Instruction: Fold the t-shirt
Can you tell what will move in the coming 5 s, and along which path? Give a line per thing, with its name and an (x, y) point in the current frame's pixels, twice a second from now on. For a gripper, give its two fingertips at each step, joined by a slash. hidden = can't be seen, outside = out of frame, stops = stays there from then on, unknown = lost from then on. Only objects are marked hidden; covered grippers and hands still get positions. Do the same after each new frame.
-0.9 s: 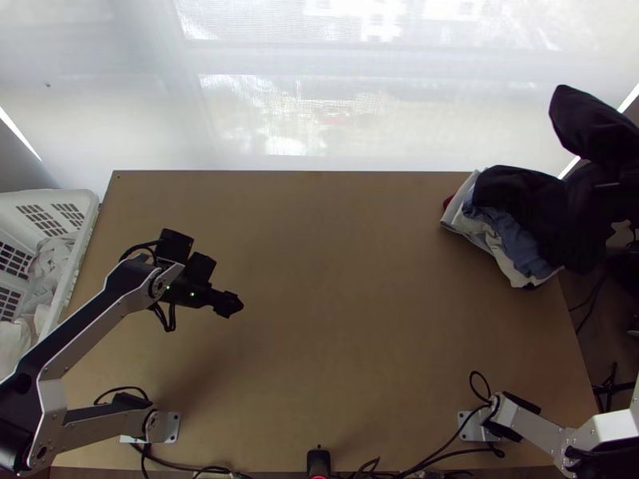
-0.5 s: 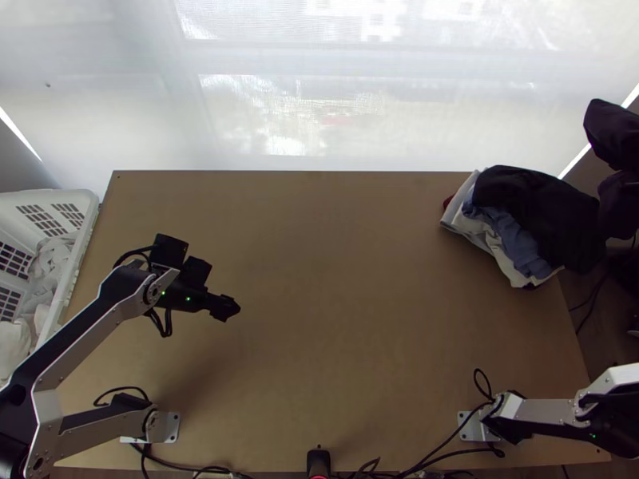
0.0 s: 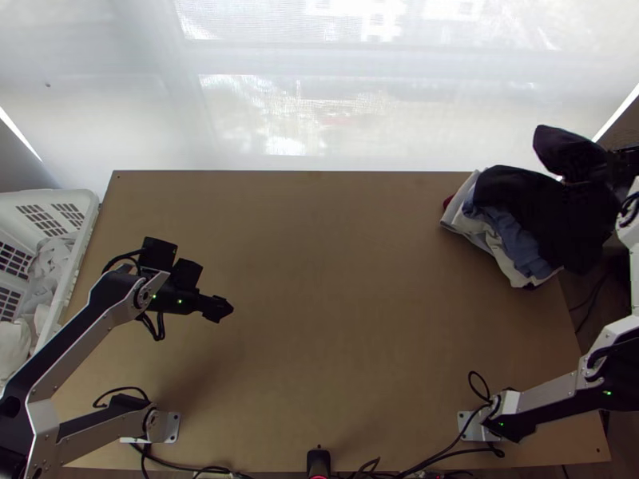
dark navy folded t-shirt: (582, 181) (550, 192) (549, 199) (555, 197) (555, 198) (554, 202) (553, 205) stops
robot's left gripper: (207, 303)/(233, 312) (206, 303)/(232, 312) (207, 303)/(233, 312) (208, 305)/(233, 314) (211, 308)/(236, 317) (205, 314)/(231, 322) (204, 311)/(231, 318) (205, 306)/(232, 314) (185, 283)/(216, 292) (147, 277)/(186, 289) (141, 304)/(179, 313)
robot's right gripper: (598, 157)/(602, 156) (534, 189)/(538, 188) (518, 223)/(535, 218) (516, 214)/(559, 203) (525, 168)/(572, 163) (507, 179)/(543, 181) (495, 212)/(528, 216) (508, 164)/(546, 165) (481, 145)/(526, 137) (466, 248)/(513, 234) (454, 291)/(496, 279)

